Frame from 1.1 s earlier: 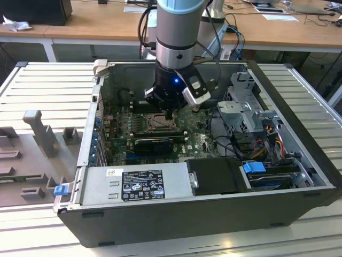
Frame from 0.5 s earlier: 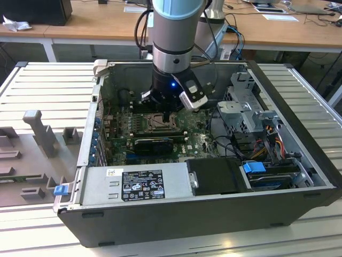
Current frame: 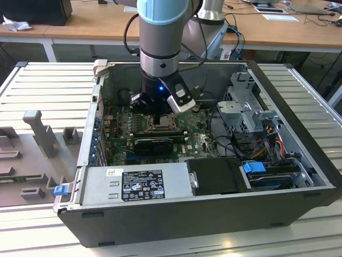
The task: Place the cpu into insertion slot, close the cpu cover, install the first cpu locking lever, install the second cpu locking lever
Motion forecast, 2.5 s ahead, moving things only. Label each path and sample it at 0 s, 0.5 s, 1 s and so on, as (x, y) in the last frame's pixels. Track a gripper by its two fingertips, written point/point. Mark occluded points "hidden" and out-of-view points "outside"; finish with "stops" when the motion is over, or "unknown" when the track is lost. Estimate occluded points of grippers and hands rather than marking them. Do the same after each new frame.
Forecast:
gripper: (157, 123)/(157, 123) (156, 126)/(155, 126) (154, 128)/(154, 128) (151, 128)/(151, 128) (148, 130)/(148, 130) (147, 130)/(147, 130)

